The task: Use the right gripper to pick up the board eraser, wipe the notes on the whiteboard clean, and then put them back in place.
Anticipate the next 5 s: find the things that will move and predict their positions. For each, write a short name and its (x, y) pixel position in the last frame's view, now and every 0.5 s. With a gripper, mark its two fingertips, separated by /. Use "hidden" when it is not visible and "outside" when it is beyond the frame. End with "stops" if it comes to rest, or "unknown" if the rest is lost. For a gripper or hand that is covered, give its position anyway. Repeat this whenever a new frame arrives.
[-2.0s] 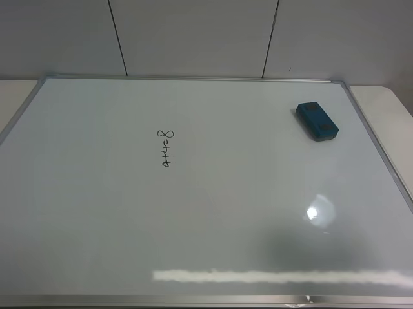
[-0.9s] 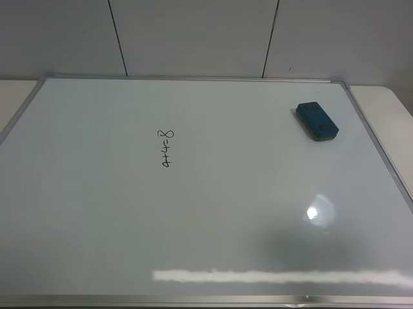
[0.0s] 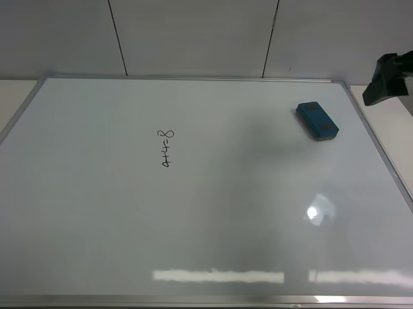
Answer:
blue board eraser: (317, 121) (317, 121) (317, 121) (317, 121) (317, 121) (316, 120) (314, 118) (314, 118) (303, 112) (255, 91) (178, 87)
black robot gripper: (366, 105)/(412, 98) (326, 89)/(377, 82) (308, 106)/(352, 98) (299, 122)/(340, 115) (295, 127)/(335, 120) (297, 126)/(331, 120) (300, 124)/(327, 118) (301, 124)/(325, 118) (291, 118)/(314, 111) (242, 99)/(267, 89) (164, 97)/(190, 83)

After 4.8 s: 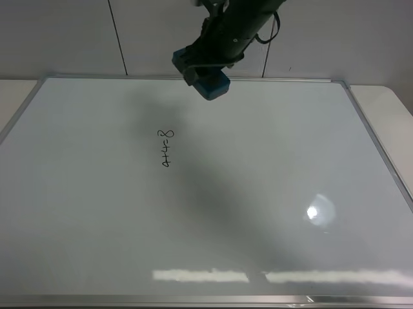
blue board eraser: (201, 73) (145, 107) (149, 152) (154, 164) (159, 163) (159, 164) (159, 164) (162, 155) (181, 140) (181, 137) (151, 155)
black robot gripper: (189, 84)/(214, 71) (129, 117)/(156, 103) (135, 165)/(160, 150) (142, 177)/(165, 161) (146, 177)/(168, 160) (146, 178)/(168, 161) (147, 177)/(169, 160) (150, 168)/(172, 152) (170, 150)/(191, 137) (169, 146)/(191, 134) (138, 165)/(161, 152)

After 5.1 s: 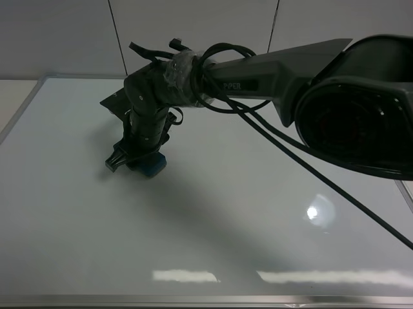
blue board eraser: (145, 159) (156, 149) (178, 134) (166, 138) (145, 146) (159, 137) (184, 125) (169, 132) (145, 143) (160, 132) (165, 128)
black robot gripper: (132, 169)/(155, 156) (143, 158)/(166, 146) (165, 141)/(187, 130) (152, 145)/(175, 135) (131, 152)/(155, 143) (145, 144)/(169, 134) (171, 131)/(194, 122) (154, 139)/(179, 130) (129, 150)/(155, 140) (144, 138)/(170, 129) (150, 134)/(175, 126)

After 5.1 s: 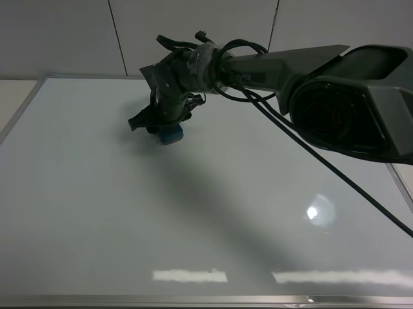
blue board eraser: (166, 128) (140, 145) (146, 139) (171, 125) (154, 138) (163, 132) (171, 126) (164, 129) (127, 153) (155, 132) (162, 129)
black robot gripper: (151, 133)/(176, 126) (123, 152)/(150, 142) (130, 148)/(156, 136) (155, 130)/(180, 123) (139, 144)/(164, 135) (148, 138)/(173, 129) (158, 131)/(182, 123) (151, 134)/(175, 126) (112, 161)/(136, 149) (142, 138)/(165, 129) (149, 135)/(172, 126)

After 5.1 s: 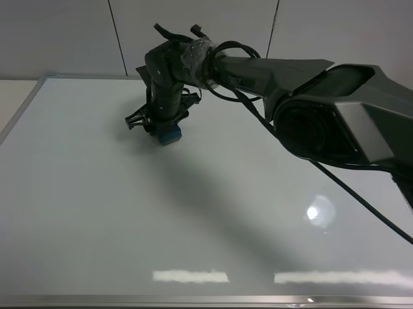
blue board eraser: (163, 129) (135, 145) (165, 129) (149, 139) (145, 142) (161, 133) (161, 136) (145, 148) (165, 126) (198, 104) (240, 94)
black robot gripper: (150, 135)/(174, 126) (121, 153)/(146, 142) (152, 135)/(175, 126) (135, 146)/(159, 136) (131, 149)/(155, 139) (148, 139)/(172, 130) (148, 142)/(171, 132) (132, 156)/(155, 144) (153, 137)/(176, 125) (186, 116)/(211, 105) (224, 106)/(253, 96)

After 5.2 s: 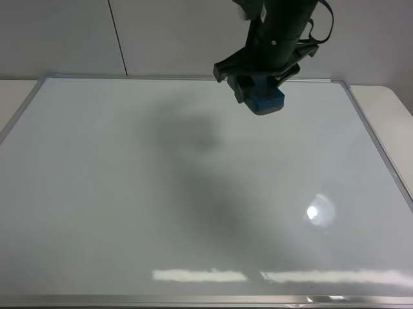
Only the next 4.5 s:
blue board eraser: (256, 89) (339, 137) (396, 173) (380, 173) (381, 183) (382, 185) (382, 192) (382, 197) stops
black robot gripper: (239, 102)/(270, 92) (322, 150)/(351, 141) (379, 185)/(409, 178) (359, 184)/(397, 177) (361, 192)/(400, 187) (360, 192)/(402, 187) (356, 192)/(409, 186) (357, 188)/(412, 183) (366, 179)/(412, 175) (374, 170)/(412, 168)

